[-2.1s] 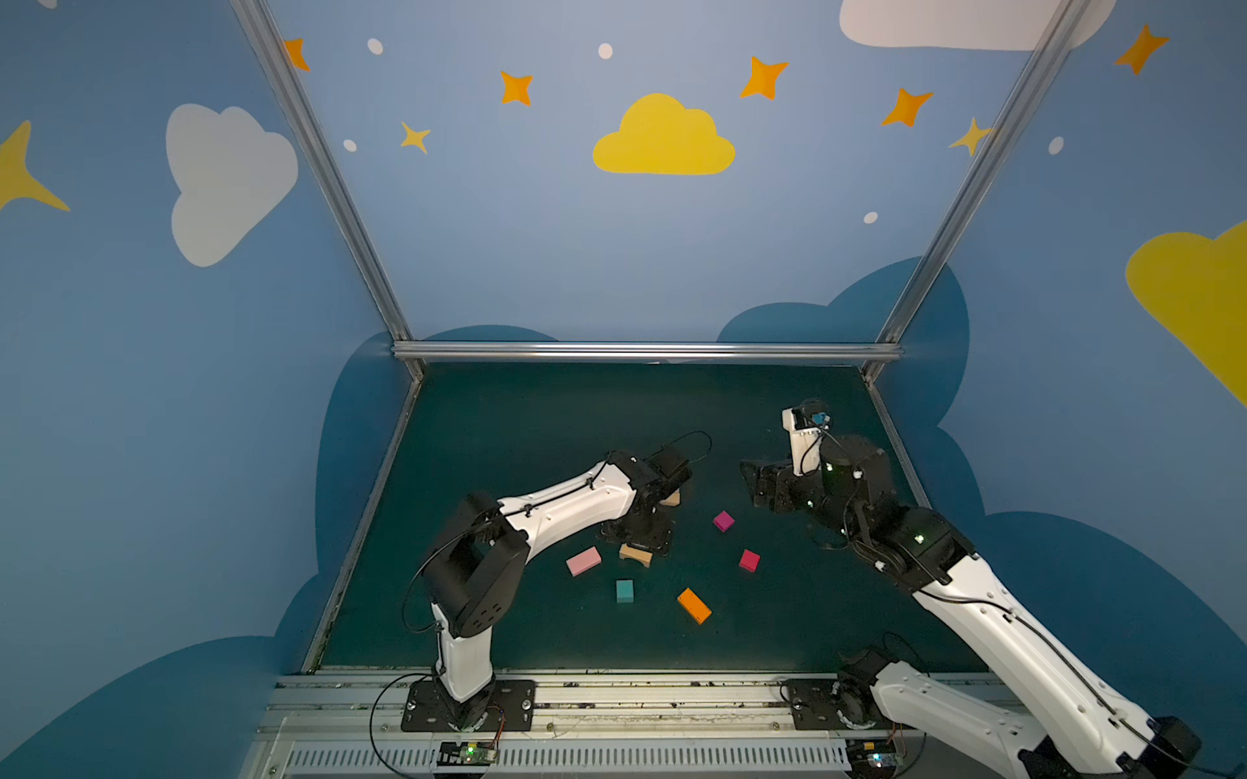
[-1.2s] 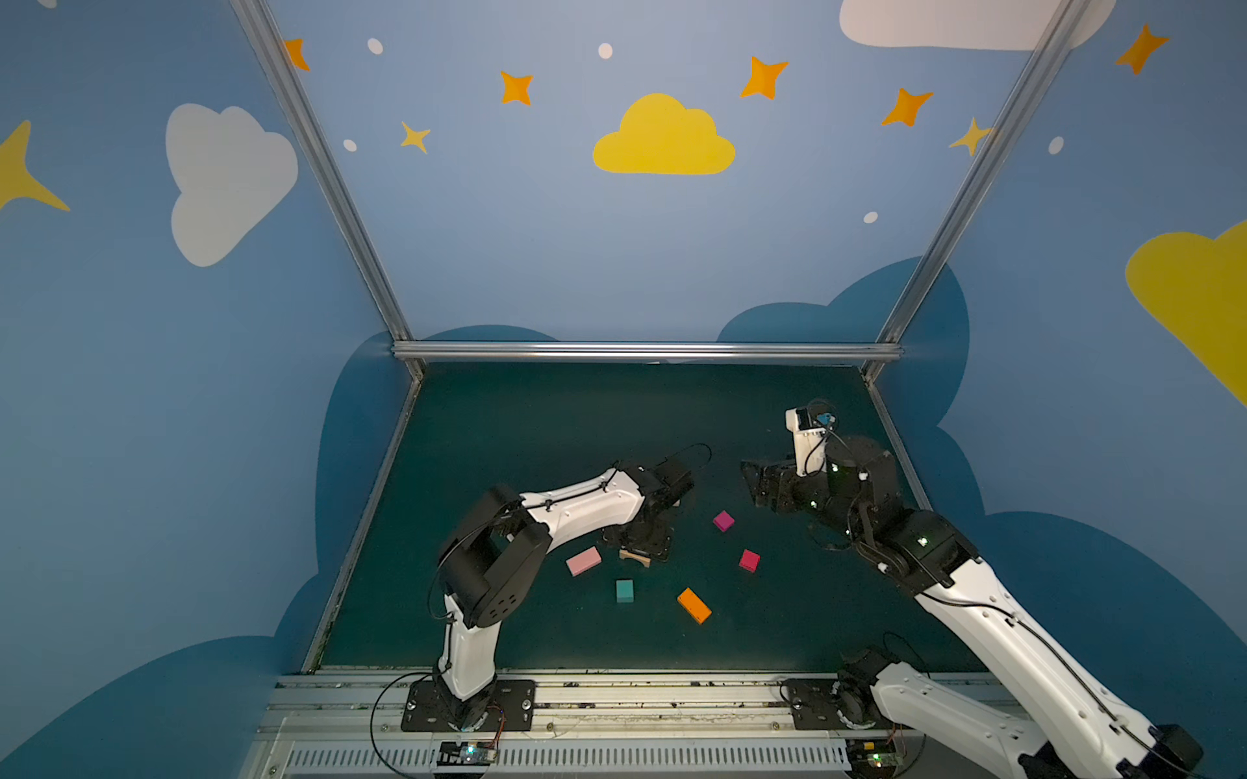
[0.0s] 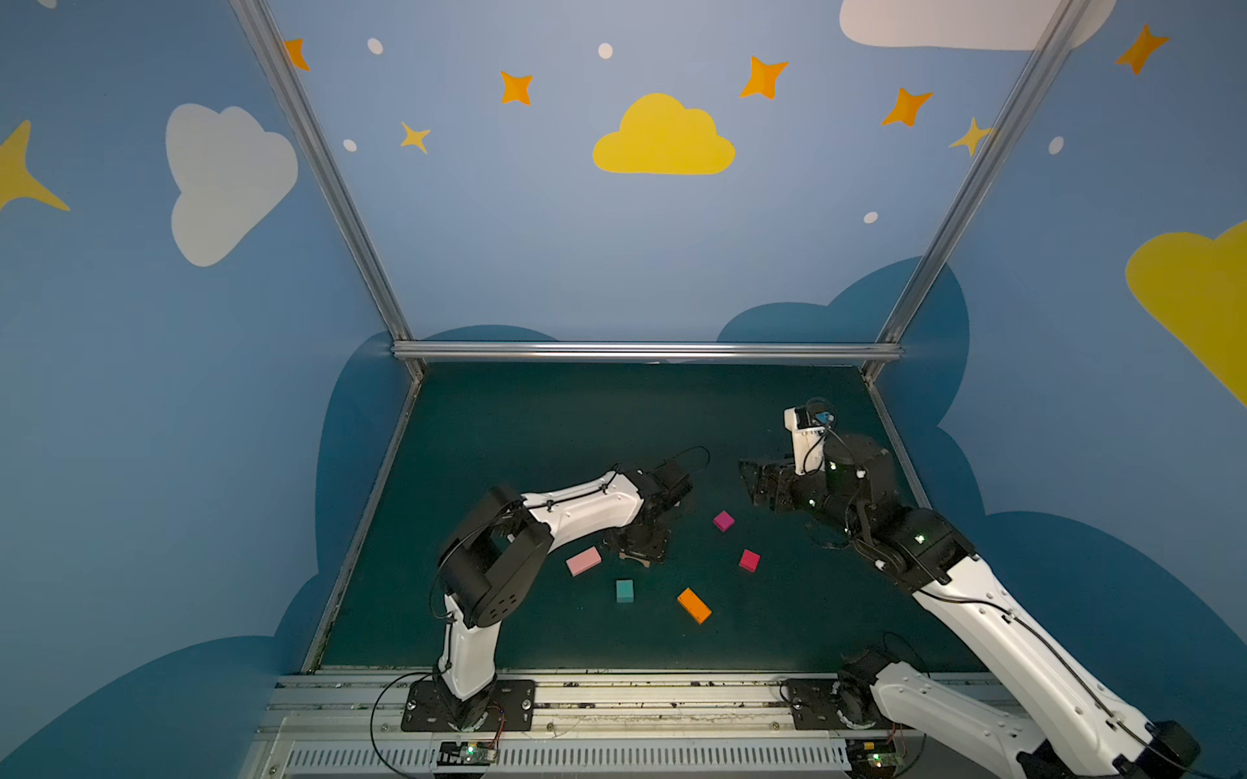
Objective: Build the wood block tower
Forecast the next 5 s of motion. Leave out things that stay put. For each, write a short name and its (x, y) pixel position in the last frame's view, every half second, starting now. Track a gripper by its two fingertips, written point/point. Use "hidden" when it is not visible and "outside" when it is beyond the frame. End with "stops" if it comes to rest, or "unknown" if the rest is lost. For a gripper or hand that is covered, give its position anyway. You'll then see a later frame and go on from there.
natural wood block: (635, 555) (635, 555) (645, 543) (661, 483) stops
left gripper: (620, 549)/(653, 561) (620, 549)/(653, 561) (627, 539)/(662, 547) (643, 481)/(678, 485) stops
right gripper: (748, 499)/(740, 465) (748, 499)/(740, 465) (748, 499)/(740, 465) (760, 501)/(750, 467) (771, 498)/(761, 463) stops

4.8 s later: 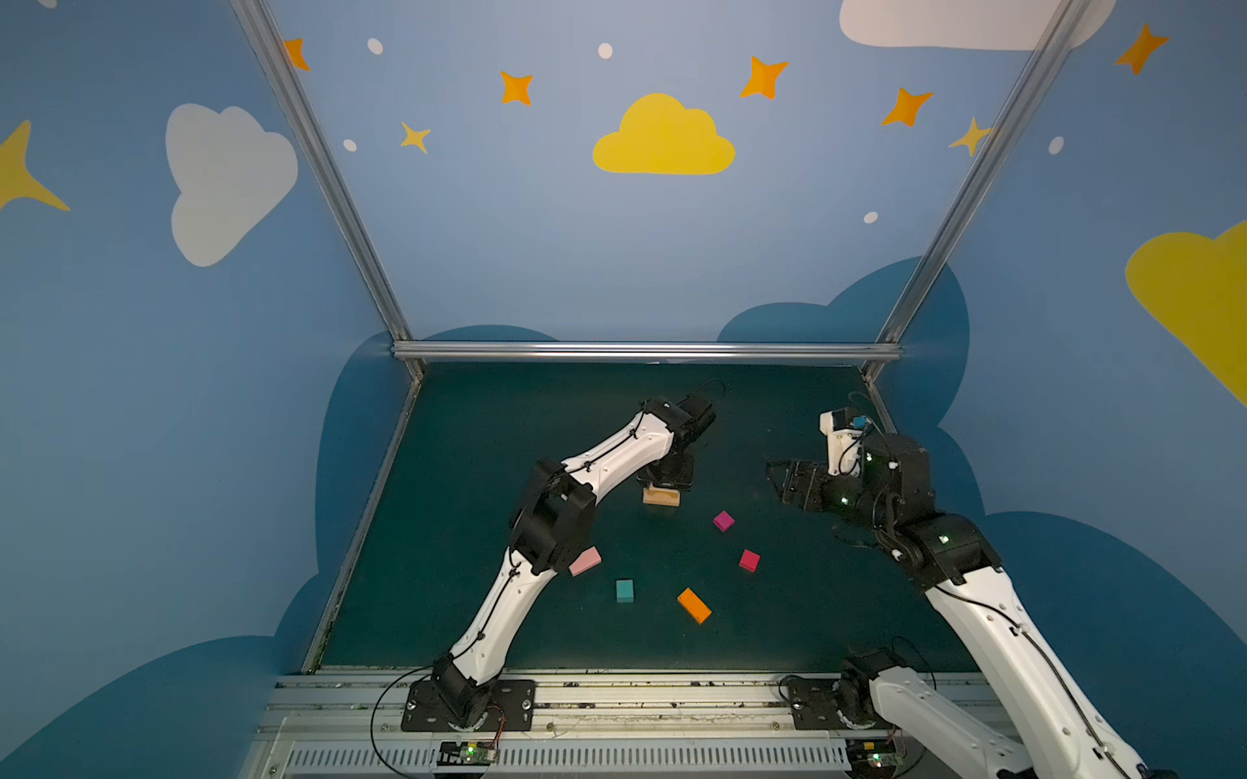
left gripper: (645, 485)/(682, 487) (645, 485)/(682, 487) (645, 485)/(682, 487) (645, 485)/(682, 487) (645, 485)/(682, 487) (645, 485)/(682, 487) (645, 485)/(682, 487) (643, 484)/(686, 487) (640, 483)/(689, 487) (645, 467)/(697, 471) (674, 443)/(691, 417)

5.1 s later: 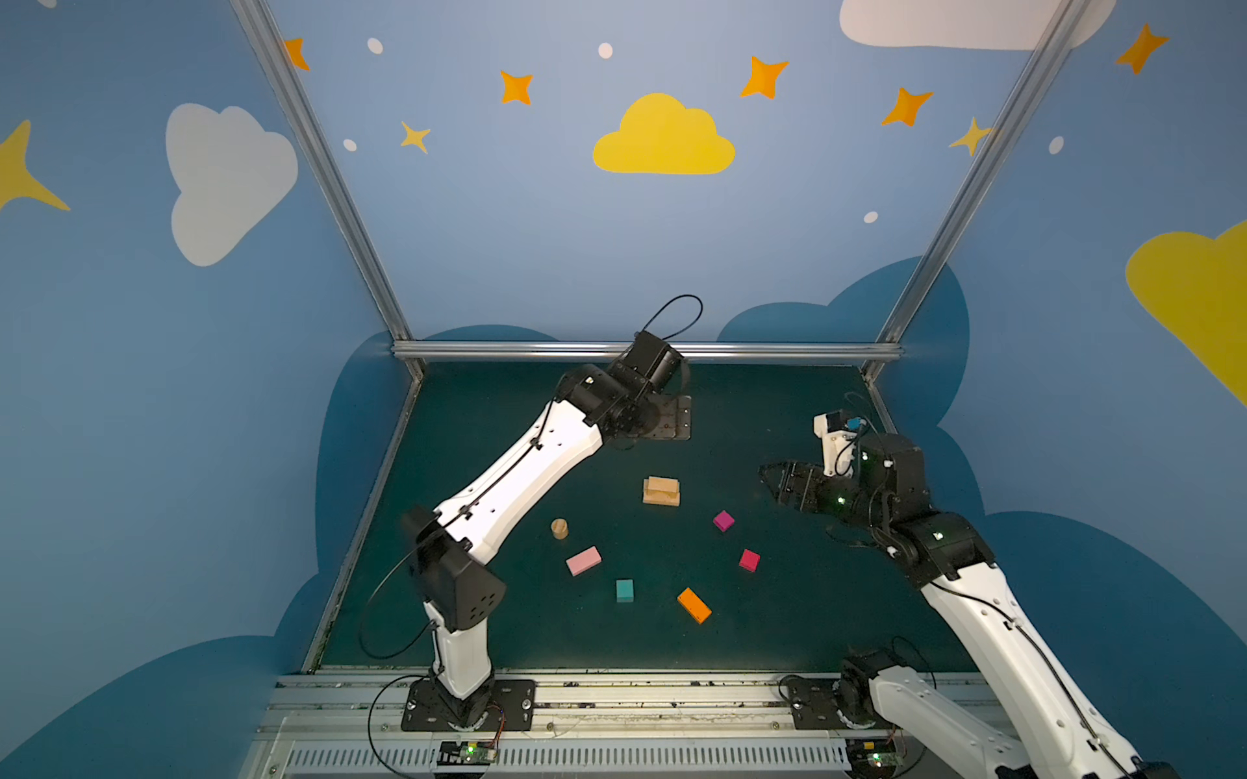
left gripper: (684, 436)/(688, 399) (624, 480)/(622, 439) (604, 487)/(600, 447) (587, 492)/(581, 453) (580, 489)/(574, 450) (578, 499)/(571, 459) stops
right gripper: (774, 499)/(762, 465) (761, 511)/(750, 479) (752, 517)/(750, 484) (739, 521)/(745, 486) (714, 515)/(722, 482) (692, 564)/(720, 558) (680, 618)/(725, 629) (684, 625)/(728, 630) (698, 618)/(741, 622) (708, 610)/(751, 616) (691, 607)/(738, 606)

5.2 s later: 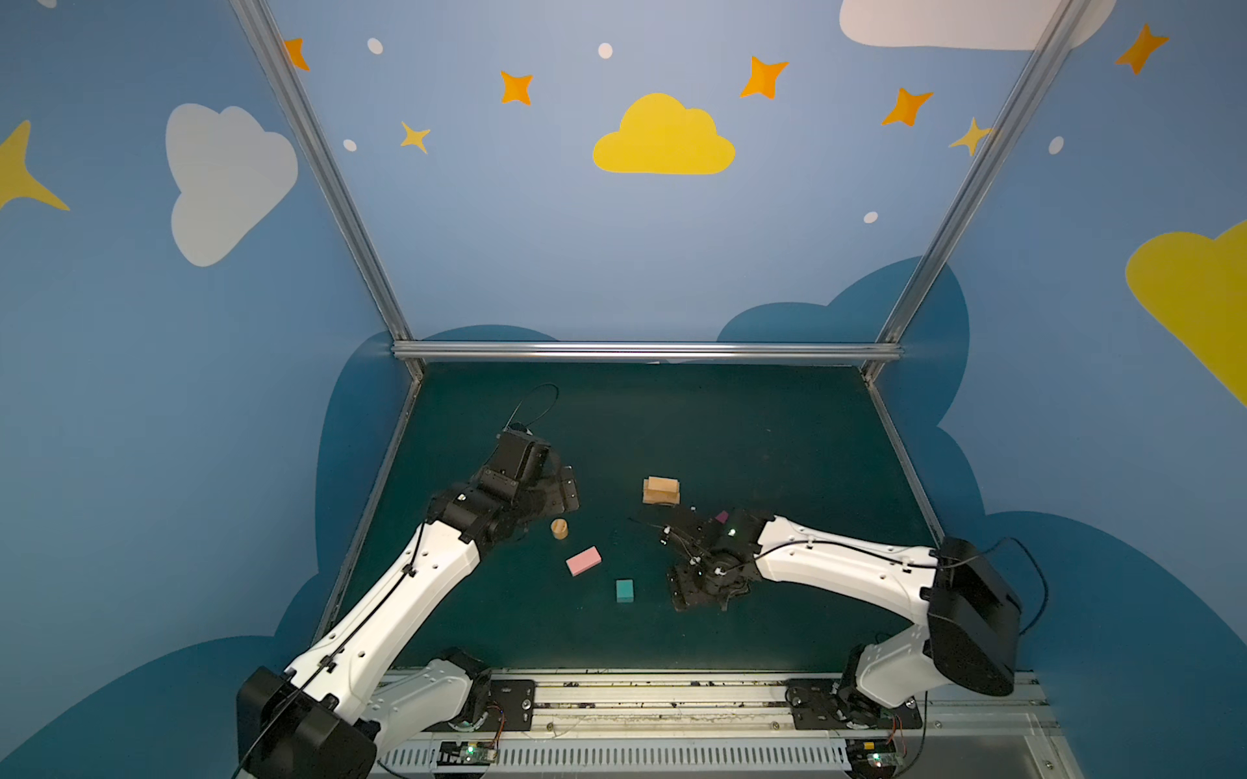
orange rectangular block: hidden hidden (696, 594) (696, 594) (696, 594) (696, 594) (695, 593) (692, 579) (679, 526) (664, 486) (663, 480)
right gripper: (678, 608)/(727, 602) (675, 603)/(725, 597) (674, 601)/(722, 595) (678, 604)/(718, 598) (678, 603)/(717, 597) (676, 601)/(717, 596) (676, 597)/(715, 593) (674, 582)/(711, 579) (661, 526)/(698, 526) (647, 483)/(684, 486) (646, 475)/(683, 479)

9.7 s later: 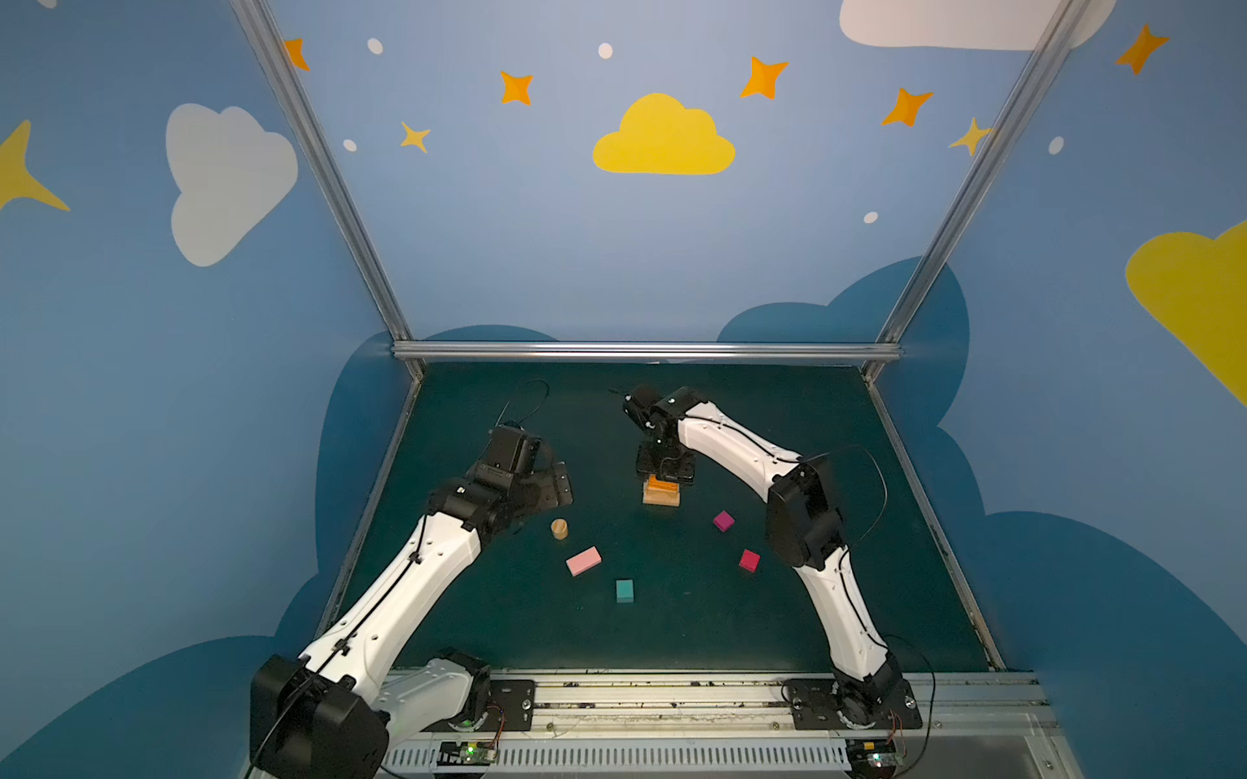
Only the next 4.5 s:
left gripper: (571, 502)/(563, 462) (576, 501)/(571, 462) (598, 493)/(594, 452) (637, 501)/(647, 480) (677, 510)/(700, 509) (706, 517)/(738, 531) stops
right gripper: (639, 475)/(688, 481) (657, 462)/(680, 447) (696, 460)/(701, 429) (732, 487)/(732, 456) (768, 515)/(763, 483) (797, 536)/(788, 502) stops

